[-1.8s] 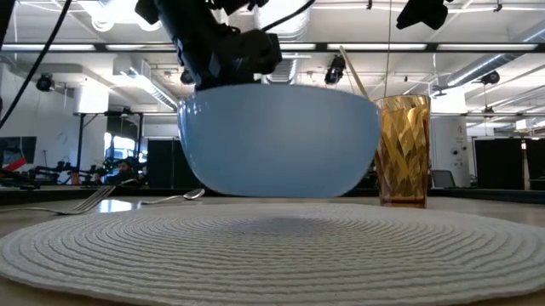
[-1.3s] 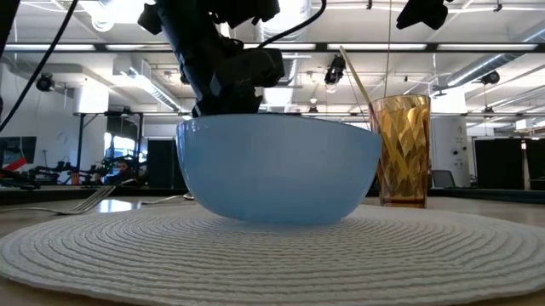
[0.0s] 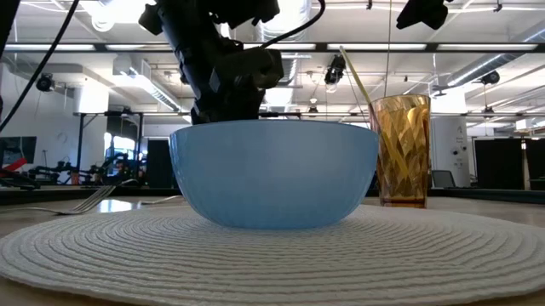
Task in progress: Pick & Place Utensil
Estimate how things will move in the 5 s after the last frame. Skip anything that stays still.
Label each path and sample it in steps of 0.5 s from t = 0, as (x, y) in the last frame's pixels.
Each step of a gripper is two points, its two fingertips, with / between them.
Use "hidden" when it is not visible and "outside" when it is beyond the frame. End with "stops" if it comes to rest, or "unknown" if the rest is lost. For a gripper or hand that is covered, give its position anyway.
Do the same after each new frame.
robot's left gripper: (263, 151)/(270, 147) (267, 80)/(274, 66) (239, 56)/(250, 44) (183, 113)/(201, 113) (167, 156)/(184, 161) (175, 173)/(193, 174) (174, 174)/(193, 171) (161, 186)/(180, 184) (164, 190)/(184, 188) (163, 196)/(183, 196) (167, 194)/(183, 194)

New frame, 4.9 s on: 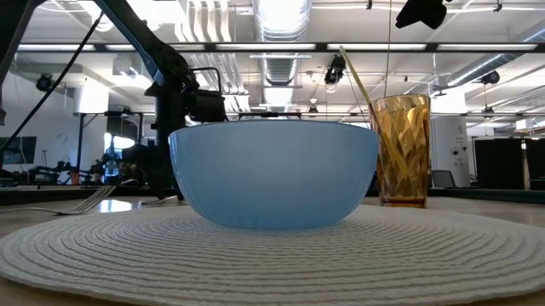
metal spoon: (174, 197) (172, 198) (170, 198) (165, 198) (164, 198) (164, 198) (162, 182) (169, 136) (179, 83) (195, 61) (213, 61)
robot's left gripper: (165, 194)/(182, 194) (172, 192)/(183, 193) (173, 193)/(178, 193) (174, 193)/(175, 193) (175, 193)/(175, 193) (175, 192)/(175, 192) (181, 177)/(181, 177) (183, 116)/(183, 116) (188, 57)/(188, 57) (205, 55)/(205, 55) (210, 53)/(210, 53)

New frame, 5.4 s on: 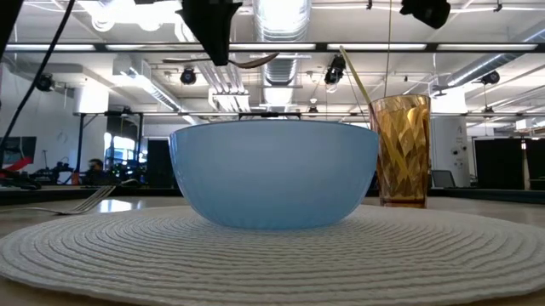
metal spoon: (223, 60) (277, 20) (293, 5) (284, 37) (285, 48) (295, 48) (314, 37) (328, 29) (331, 32) (334, 37) (342, 36)
robot's left gripper: (223, 51)/(223, 51) (274, 10)/(274, 10) outside (283, 16)/(283, 16) (282, 30)/(282, 30) (290, 26)/(290, 26) (305, 15)/(305, 15) (323, 0)/(323, 0) (324, 5)/(324, 5) (326, 2)/(322, 7) outside/(315, 18)
robot's right gripper: (403, 6)/(402, 12) outside outside outside outside outside/(283, 13) outside/(284, 13) outside/(286, 13) outside/(286, 0) (287, 1)/(287, 1) (293, 1)/(293, 1)

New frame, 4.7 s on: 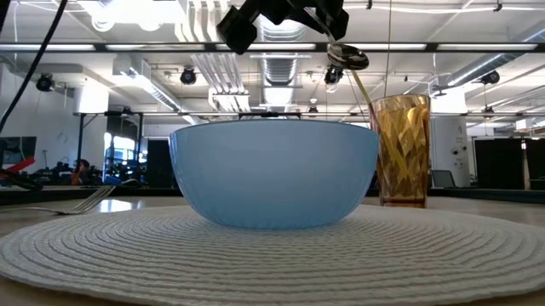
metal spoon: (336, 41) (346, 32) (370, 6) (395, 6) (411, 8) (397, 3) (360, 7) (333, 19) (311, 43) (289, 68) (311, 83)
robot's left gripper: outside/(323, 12) outside/(308, 17) outside outside (206, 13)/(212, 12) (196, 42)/(202, 38) (191, 52)/(192, 48) (187, 43)/(183, 35) (178, 34)/(171, 25) (177, 37)/(169, 30) (176, 38)/(169, 30)
robot's right gripper: (287, 2)/(287, 2) outside outside outside outside outside outside outside outside outside (334, 28)/(334, 28)

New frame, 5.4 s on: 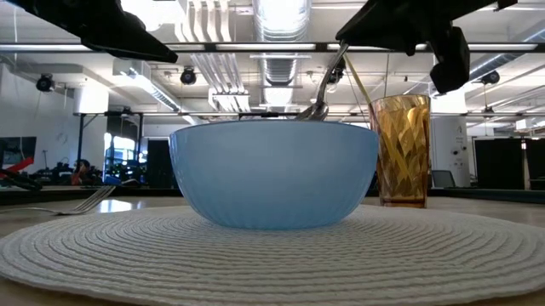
metal spoon: (320, 94) (308, 109) (300, 120) (300, 123) (303, 127) (305, 137) (307, 146) (310, 151) (312, 157) hidden hidden
robot's right gripper: (341, 39)/(341, 39) (327, 51)/(327, 51) (319, 64)/(319, 64) (320, 70)/(320, 70) (322, 72)/(322, 72) (333, 87)/(333, 87) (336, 99)/(337, 99) (339, 104)/(340, 104) (332, 109)/(335, 112) (332, 112)/(336, 116) (331, 114)/(335, 118)

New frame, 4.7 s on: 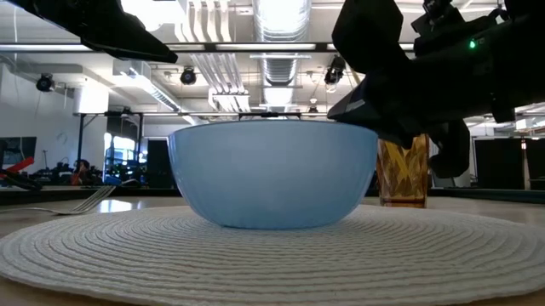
robot's left gripper: (176, 39)/(169, 30) (176, 39)/(169, 30) (176, 39)/(169, 30) (176, 38)/(169, 30) (178, 35)/(171, 26) (177, 34)/(169, 24) (176, 35)/(167, 23) (163, 17)/(154, 0) (128, 38)/(124, 20) (77, 77)/(83, 69) (85, 95)/(92, 83)
robot's right gripper: (332, 115)/(335, 119) (332, 113)/(336, 117) (328, 112)/(339, 124) (322, 103)/(339, 122) (332, 104)/(350, 123) (336, 113)/(355, 131) (346, 87)/(363, 105) outside/(370, 14) outside outside outside

